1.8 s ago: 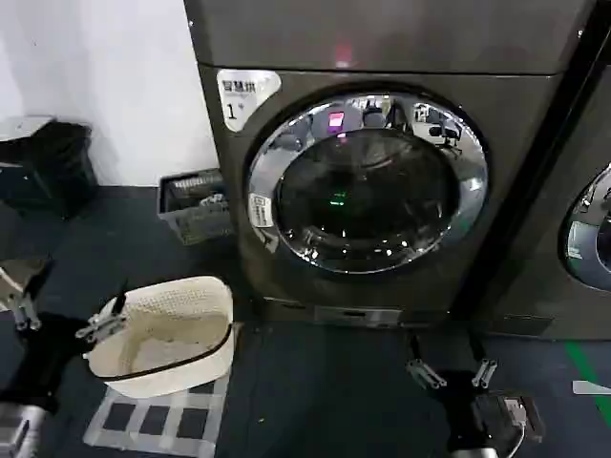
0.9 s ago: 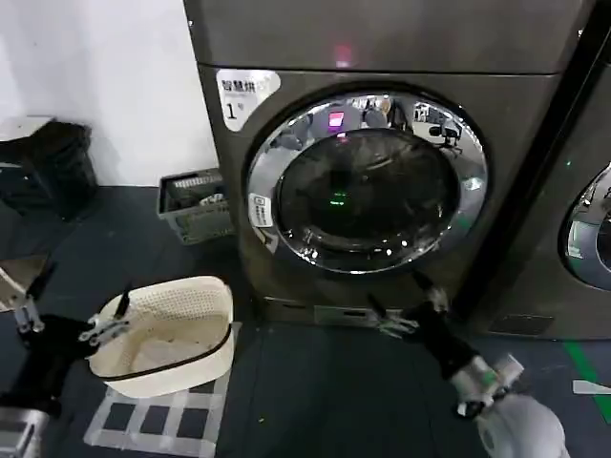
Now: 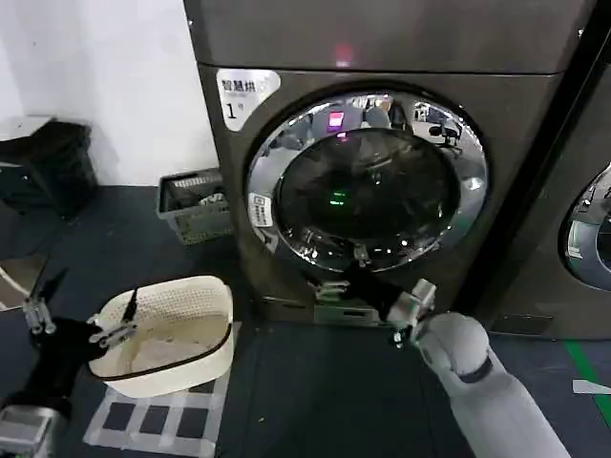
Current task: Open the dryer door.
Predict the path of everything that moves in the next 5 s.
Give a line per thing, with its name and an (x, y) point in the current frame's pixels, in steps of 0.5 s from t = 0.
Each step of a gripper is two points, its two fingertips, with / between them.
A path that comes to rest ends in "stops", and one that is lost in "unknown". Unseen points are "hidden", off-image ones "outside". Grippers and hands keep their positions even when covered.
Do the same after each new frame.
round chrome-rimmed glass dryer door: (368, 183) (368, 183) (368, 183) (368, 183) (366, 188) (364, 198) (365, 205) (368, 214) (371, 224) (375, 234) (380, 240)
robot's left gripper: (72, 257)/(133, 273) (75, 255)/(135, 272) (77, 257)/(137, 274) (81, 258)/(140, 276) (85, 257)/(143, 275) (92, 244)/(151, 263) (95, 246)/(148, 263) (107, 235)/(156, 247) (140, 225)/(182, 240) (191, 215)/(223, 233) (248, 230)/(275, 253)
robot's right gripper: (284, 252)/(310, 226) (257, 234)/(282, 210) (243, 225)/(267, 201) (235, 228)/(257, 204) (228, 250)/(247, 222) (232, 276)/(247, 242) (242, 300)/(250, 262) (257, 332)/(258, 290) (271, 362)/(268, 314) (299, 391)/(290, 341) (321, 384)/(313, 335)

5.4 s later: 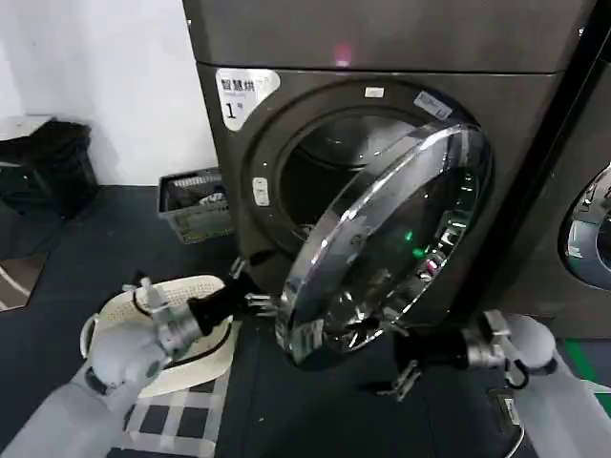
round chrome-rimmed glass dryer door: (385, 244) (417, 266) (450, 288) (483, 299) (526, 304) (554, 298) (568, 288) (578, 277) (580, 266) (580, 258) (580, 257)
robot's left gripper: (280, 246)/(303, 271) (310, 259)/(330, 290) (346, 282)/(365, 321) (395, 299)/(413, 343) (450, 316)/(469, 363) (508, 312)/(533, 360) (550, 306)/(578, 354) (566, 284)/(596, 330) (516, 270)/(542, 308) (500, 264)/(525, 300) (523, 239)/(556, 277)
robot's right gripper: (349, 374)/(344, 326) (426, 324)/(434, 285) (569, 251)/outside outside stops

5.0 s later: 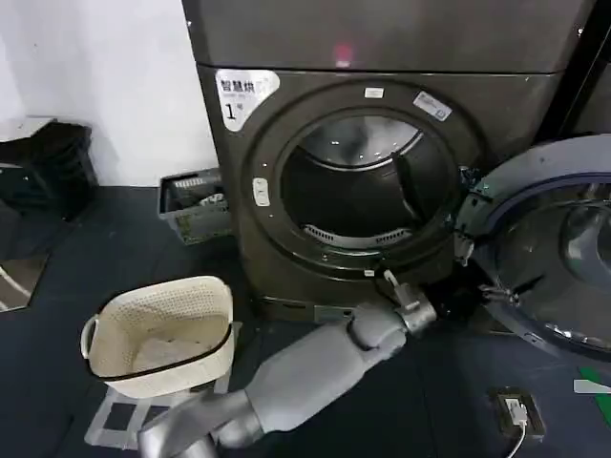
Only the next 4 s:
robot's left gripper: (523, 239)/(556, 277) (517, 212)/(559, 252) (433, 229)/(462, 268) (321, 272)/(327, 309) (218, 267)/(216, 300) (173, 269)/(166, 302) (160, 269)/(151, 301) (143, 261)/(136, 293) (146, 261)/(139, 292)

